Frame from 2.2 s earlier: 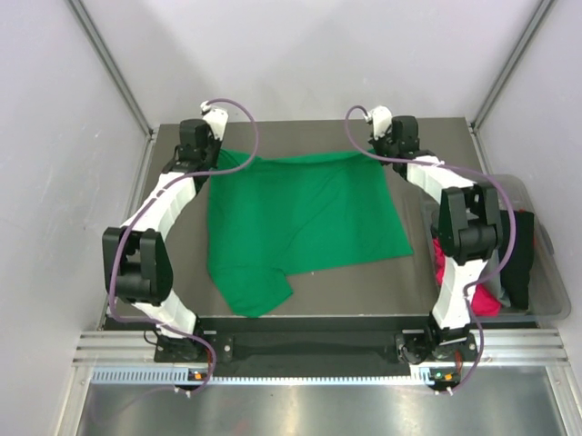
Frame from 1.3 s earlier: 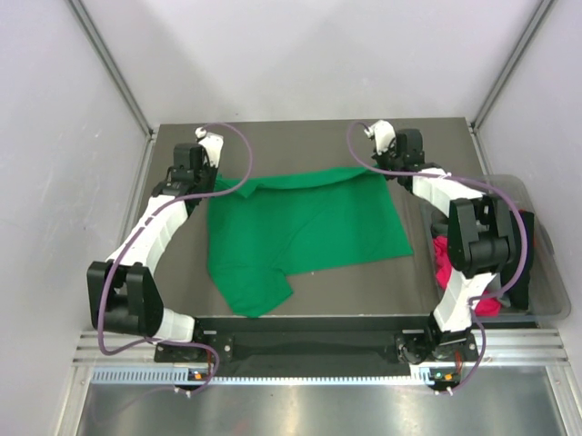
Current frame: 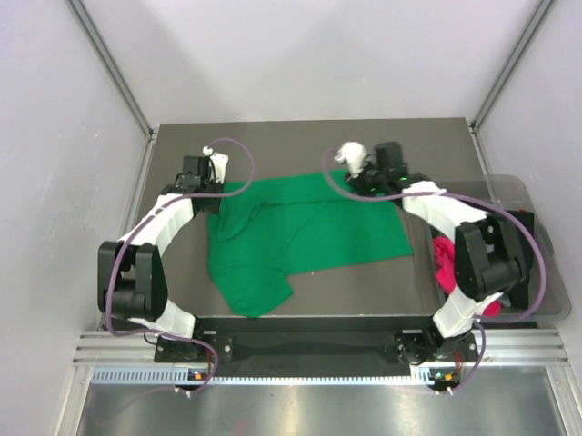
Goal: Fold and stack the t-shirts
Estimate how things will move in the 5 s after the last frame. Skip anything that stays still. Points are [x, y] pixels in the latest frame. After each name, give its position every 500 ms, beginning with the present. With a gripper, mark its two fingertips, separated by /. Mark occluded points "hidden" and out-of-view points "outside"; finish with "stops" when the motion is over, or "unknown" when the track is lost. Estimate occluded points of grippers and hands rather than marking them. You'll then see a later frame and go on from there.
robot's left gripper: [211, 206]/[217, 207] [218, 214]/[223, 215] [221, 208]/[226, 209] [225, 214]/[225, 214] [212, 213]/[213, 213] [203, 211]/[210, 212] [214, 216]/[215, 216] stops
robot's right gripper: [352, 190]/[358, 182] [297, 215]/[299, 206] [293, 220]/[295, 211] [293, 220]/[295, 211] [293, 222]/[295, 213] [287, 224]/[288, 216] [263, 222]/[264, 214] [255, 219]/[256, 212] [251, 217]/[252, 210] [251, 216]/[251, 213] [252, 218]/[252, 217]

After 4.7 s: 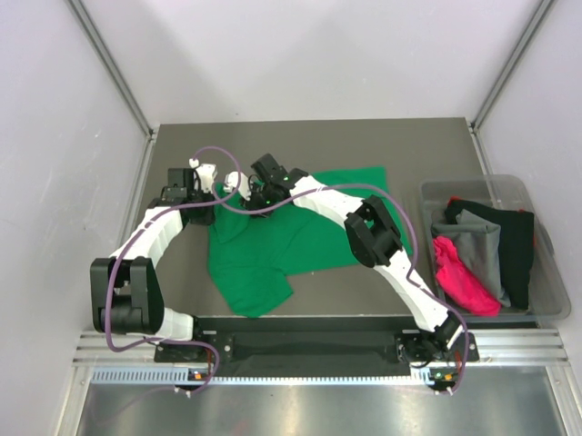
robot's left gripper: [214, 219]/[215, 219] [214, 219]/[215, 219] [212, 217]/[212, 217] [212, 216]/[212, 216] [213, 217]/[213, 217] [220, 219]/[221, 219] [224, 191]/[228, 191] [238, 184]/[243, 186] [227, 188]/[232, 191] [228, 191]/[233, 193] [230, 193]/[230, 193]
robot's right gripper: [252, 218]/[253, 214] [252, 218]/[252, 218] [262, 229]/[262, 229] [261, 227]/[261, 227] [259, 223]/[259, 223] [264, 222]/[264, 222] [265, 225]/[265, 225] stops

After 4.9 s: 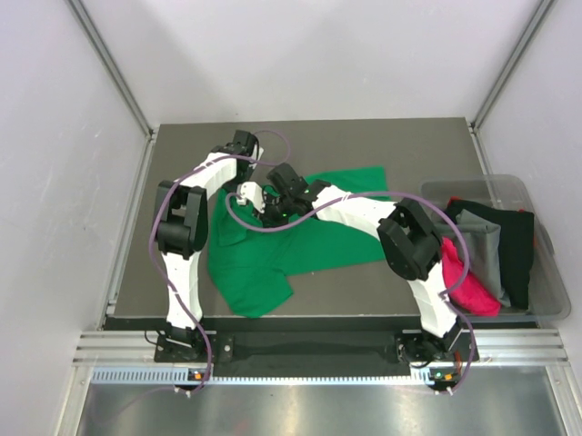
robot's left gripper: [230, 193]/[230, 193] [216, 184]/[216, 184] [229, 185]/[233, 187] [231, 193]/[235, 195] [230, 194]/[231, 194] [223, 190]/[223, 190] [205, 189]/[205, 189] [211, 179]/[216, 180] [226, 176]/[230, 179] [227, 179]/[231, 182] [226, 181]/[229, 184]

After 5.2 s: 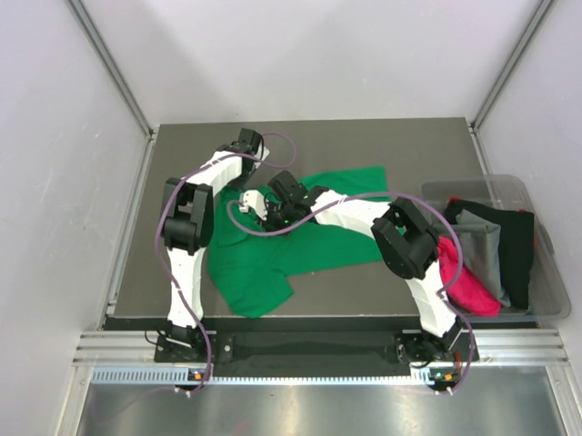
robot's left gripper: [226, 185]/[229, 188] [226, 180]/[226, 180] [215, 189]/[215, 189] [212, 184]/[218, 184] [214, 175]/[218, 175] [219, 190]/[227, 189] [219, 182]/[227, 182] [214, 176]/[221, 176] [211, 177]/[219, 177] [212, 182]/[220, 182] [209, 185]/[219, 184]
robot's right gripper: [267, 235]/[267, 235] [267, 235]/[267, 235] [267, 238]/[268, 235] [274, 184]/[278, 176] [279, 195]/[284, 188] [293, 188]/[299, 180] [307, 183]/[314, 176] [319, 171]/[329, 165] [358, 162]/[370, 156] [378, 169]/[388, 165] [381, 172]/[381, 172]

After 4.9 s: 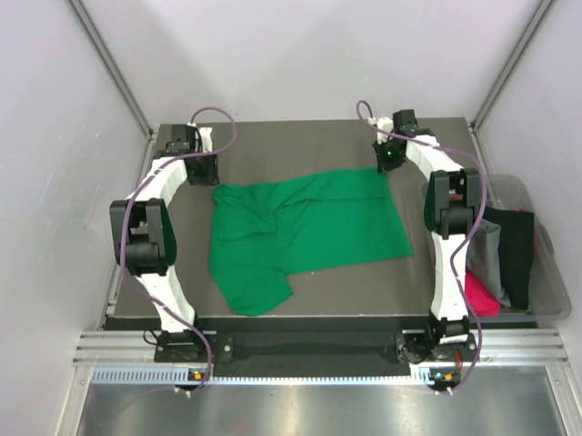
green t-shirt: [296, 231] [300, 228] [299, 225] [296, 221] [293, 216] stops
robot's left gripper: [210, 184]/[219, 184] [211, 194]/[221, 192] [219, 185]/[219, 185] [210, 161]/[215, 161] [199, 156]/[224, 154] [224, 186]/[224, 186] [221, 211]/[226, 211] [217, 216]/[223, 215] [218, 219]/[220, 219] [214, 215]/[222, 214] [219, 214]/[222, 213]
robot's right gripper: [380, 172]/[380, 172] [384, 169]/[384, 169] [384, 169]/[384, 169] [384, 166]/[384, 166] [381, 164]/[389, 162] [353, 183]/[361, 177] [341, 209]/[348, 203] stops

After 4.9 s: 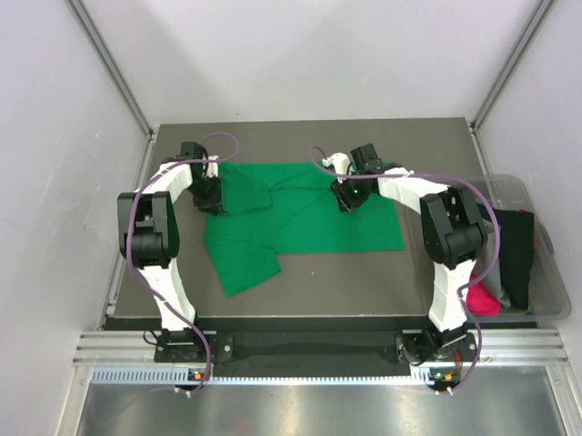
robot's left gripper: [218, 214]/[222, 213] [219, 212]/[219, 212] [219, 213]/[219, 213] [219, 213]/[219, 213] [198, 210]/[225, 212] [224, 215]/[239, 220] [222, 217]/[237, 222] [221, 227]/[236, 233] [220, 251]/[233, 263] [219, 270]/[231, 283] [218, 278]/[230, 290]
robot's right gripper: [341, 210]/[347, 204] [342, 211]/[348, 205] [342, 210]/[348, 205] [342, 210]/[348, 205] [347, 211]/[353, 204] [377, 243]/[378, 234] [399, 256]/[400, 249] [401, 257]/[402, 251] [404, 243]/[404, 243] [402, 231]/[402, 230] [399, 246]/[403, 238]

